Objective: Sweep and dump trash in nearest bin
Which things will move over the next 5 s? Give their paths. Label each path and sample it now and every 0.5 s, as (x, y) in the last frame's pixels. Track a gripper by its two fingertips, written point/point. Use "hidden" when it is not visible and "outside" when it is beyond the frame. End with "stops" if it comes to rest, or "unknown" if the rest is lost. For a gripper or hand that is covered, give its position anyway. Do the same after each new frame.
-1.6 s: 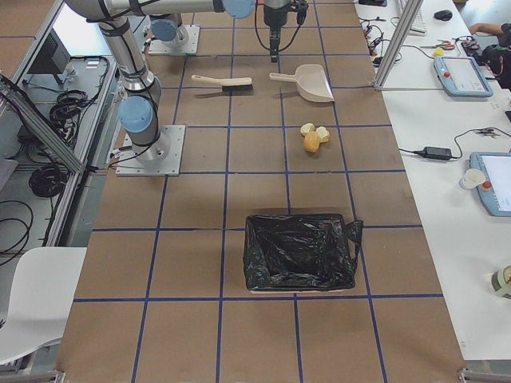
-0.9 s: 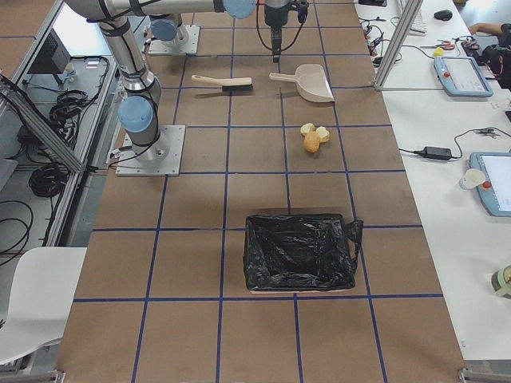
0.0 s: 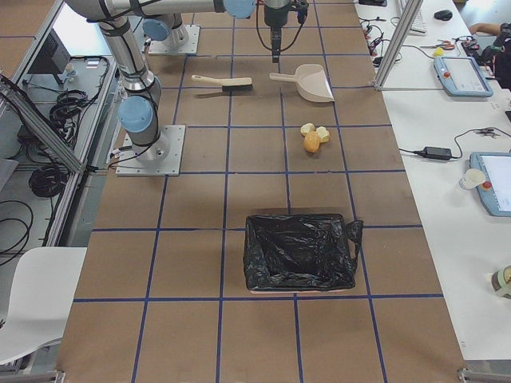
beige hand brush with black bristles: (226, 83) (226, 83) (226, 83) (226, 83) (226, 83) (226, 83) (226, 85) (227, 80) (229, 64) (231, 48) hidden
robot's left gripper: (248, 7)/(249, 18) (229, 31)/(229, 43) (218, 54)/(217, 66) (210, 68)/(207, 81) (203, 71)/(199, 84) (203, 73)/(199, 86) (203, 78)/(201, 87) (203, 81)/(202, 85) (201, 74)/(200, 77) (200, 48)/(199, 52) (217, 16)/(217, 19)

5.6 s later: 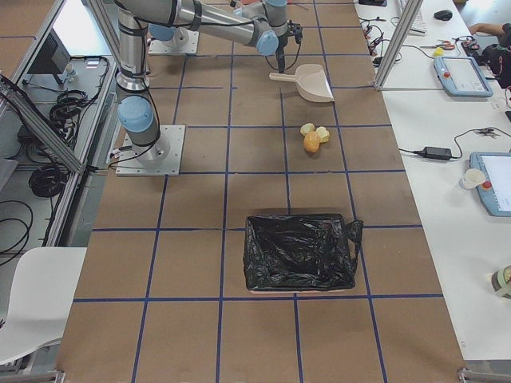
beige hand brush with black bristles: hidden hidden hidden (262, 18) (262, 18) (262, 18) hidden hidden (297, 59) (298, 78) (298, 102)
beige dustpan: (309, 82) (309, 82) (309, 82) (309, 82) (312, 80) (315, 78) (314, 94) (313, 118) (312, 149) (310, 166) (311, 173)
robot's left gripper: (231, 6)/(232, 9) (241, 13)/(242, 16) (241, 17)/(242, 20) (241, 17)/(241, 20) (241, 16)/(241, 19) (242, 16)/(242, 19) (245, 17)/(245, 20) (257, 30)/(257, 34) (268, 48)/(269, 51) (279, 77)/(280, 81) (272, 100)/(273, 104)
robot's right gripper: (279, 58)/(281, 72) (276, 66)/(279, 80) (277, 71)/(280, 85) (279, 73)/(281, 85) (280, 77)/(281, 82) (284, 74)/(285, 79) (286, 87)/(288, 92) (283, 110)/(287, 117) (280, 157)/(287, 164) (298, 185)/(307, 188) (311, 200)/(320, 200)

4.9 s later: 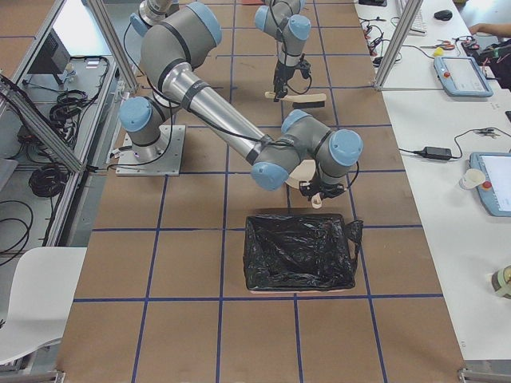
beige hand brush with black bristles: (299, 100) (295, 109) (296, 117) (300, 125) (295, 131) (293, 134) (294, 137) (297, 135) (301, 132) (303, 132) (301, 137)
beige dustpan: (309, 174) (316, 172) stops
robot's left gripper: (275, 96)/(276, 101) (267, 106)/(268, 110) (272, 116)/(273, 120) (274, 122)/(275, 126) (268, 127)/(269, 131) (272, 127)/(271, 131) (270, 127)/(267, 131) (277, 121)/(276, 125) (282, 123)/(282, 126) (275, 133)/(276, 136) (268, 137)/(269, 141)

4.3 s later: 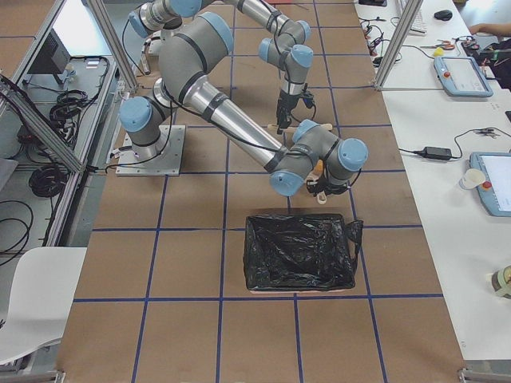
beige hand brush with black bristles: (303, 130) (302, 135) (300, 141) (301, 132) (306, 104) (307, 78) (271, 63) (247, 58) (241, 66) (235, 74) (233, 75)
beige dustpan: (319, 171) (319, 171) (319, 171) (318, 170) (318, 169) (316, 171) (300, 193) (290, 216) (289, 243) (289, 267) (284, 267)
orange-brown potato-like lump: (317, 165) (317, 166) (316, 167) (316, 168) hidden hidden hidden (289, 223) (285, 241) (283, 257) hidden
small yellow bread chunk: hidden hidden hidden hidden hidden (328, 156) (317, 186) (309, 213) (307, 235) (304, 255) hidden
robot's left gripper: (278, 130)/(279, 134) (270, 136)/(271, 139) (267, 137)/(267, 141) (269, 136)/(268, 140) (272, 127)/(271, 131) (280, 75)/(280, 78) (243, 49)/(244, 52) (217, 55)/(218, 59) (210, 67)/(210, 70) stops
robot's right gripper: (315, 194)/(323, 195) (315, 194)/(323, 194) (315, 194)/(323, 194) (315, 193)/(324, 194) (313, 193)/(321, 194) (304, 195)/(313, 197) (281, 215)/(291, 220) (243, 259)/(253, 266) (235, 290)/(246, 298) (255, 290)/(266, 296) (261, 293)/(272, 299)

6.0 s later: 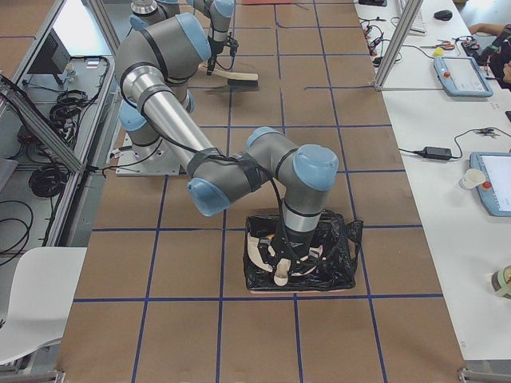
beige dustpan: (283, 255) (291, 232) (299, 209) (307, 185) (312, 157) (327, 126) (325, 103) (319, 81) (314, 67) (313, 72) (312, 77)
robot's left gripper: (209, 72)/(208, 75) (210, 66)/(209, 77) (215, 62)/(213, 73) (242, 34)/(240, 44) outside/(263, 6) outside outside outside outside outside outside
robot's right gripper: (274, 277)/(286, 280) (280, 277)/(293, 280) (279, 244)/(292, 248) (272, 196)/(282, 201) (279, 158)/(286, 165) (297, 123)/(303, 129) (304, 92)/(308, 98) (294, 64)/(296, 69) (285, 57)/(286, 62) (283, 67)/(283, 72) (284, 68)/(285, 73)

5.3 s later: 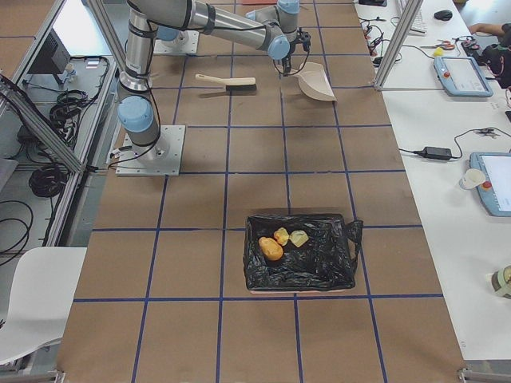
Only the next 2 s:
robot's right gripper: (284, 71)/(285, 76) (282, 70)/(283, 78) (285, 61)/(287, 75) (278, 52)/(277, 68) (270, 51)/(268, 68)

